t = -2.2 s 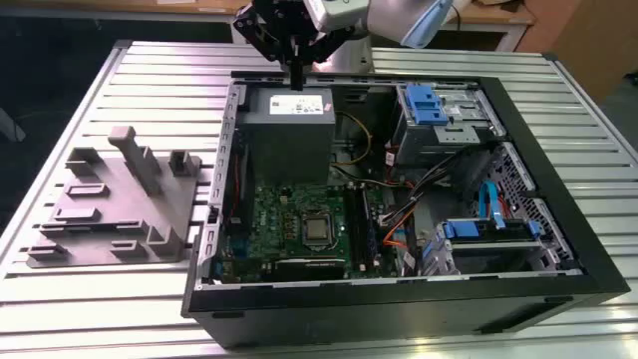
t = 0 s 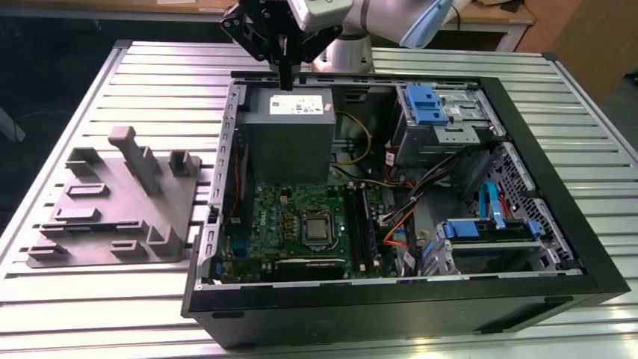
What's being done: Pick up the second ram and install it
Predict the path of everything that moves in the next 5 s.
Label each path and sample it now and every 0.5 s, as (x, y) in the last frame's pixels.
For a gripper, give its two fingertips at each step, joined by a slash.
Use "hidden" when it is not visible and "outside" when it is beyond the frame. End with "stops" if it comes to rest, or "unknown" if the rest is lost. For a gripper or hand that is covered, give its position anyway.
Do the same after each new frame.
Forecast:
gripper: (292, 95)/(292, 95) (287, 95)/(287, 95) (281, 95)/(280, 95) (274, 95)/(274, 95) (266, 96)/(266, 96) (259, 96)/(259, 96) (253, 96)/(253, 96) (247, 96)/(246, 96) (239, 97)/(239, 97) (230, 97)/(230, 97) (223, 97)/(223, 97)

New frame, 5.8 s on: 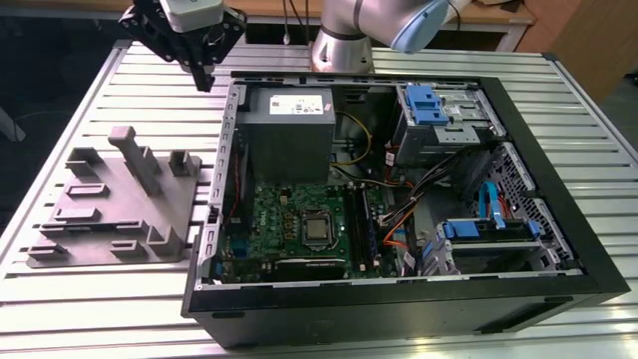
gripper: (213, 97)/(213, 97) (208, 97)/(208, 97) (202, 98)/(202, 98) (196, 98)/(196, 98) (188, 98)/(188, 98) (179, 98)/(179, 98) (172, 99)/(172, 99) (166, 99)/(166, 99) (158, 99)/(158, 99) (148, 100)/(148, 100) (137, 101)/(137, 101)

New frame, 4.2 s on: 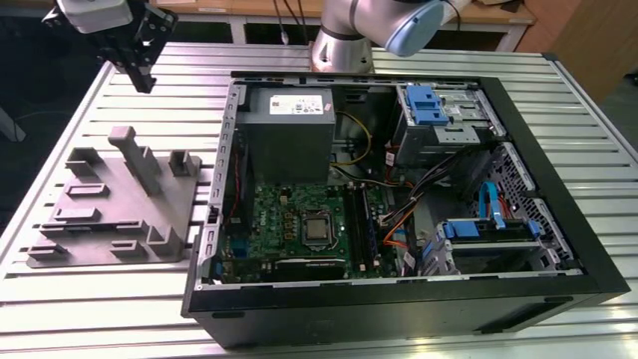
gripper: (155, 99)/(154, 99) (144, 100)/(144, 100) (134, 101)/(133, 101) (126, 103)/(126, 103) (120, 106)/(119, 106) (113, 111)/(113, 111) (106, 117)/(106, 117) (99, 122)/(98, 122) (92, 127)/(92, 127) (86, 132)/(86, 132) (82, 137)/(82, 137)

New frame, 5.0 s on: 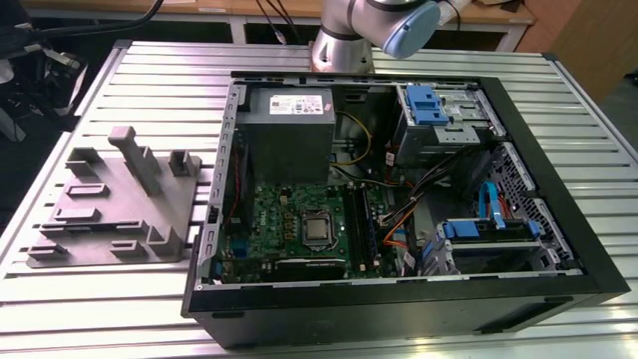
gripper: (82, 137)/(82, 137) (80, 141)/(80, 141) (78, 146)/(78, 146) (76, 150)/(76, 150) (74, 156)/(74, 156) (73, 162)/(73, 162) (74, 169)/(74, 169) (77, 176)/(76, 176) (79, 181)/(79, 181) (82, 186)/(82, 186) (84, 190)/(84, 190)

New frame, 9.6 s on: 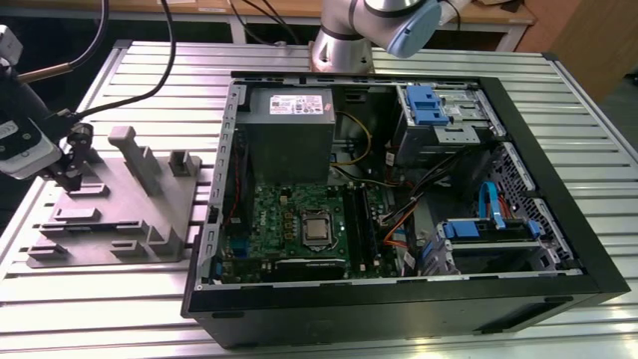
gripper: (88, 194)/(88, 194) (88, 196)/(88, 196) (89, 197)/(89, 197) (90, 198)/(90, 198) (91, 200)/(91, 200) (92, 201)/(92, 201) (92, 202)/(92, 202) stops

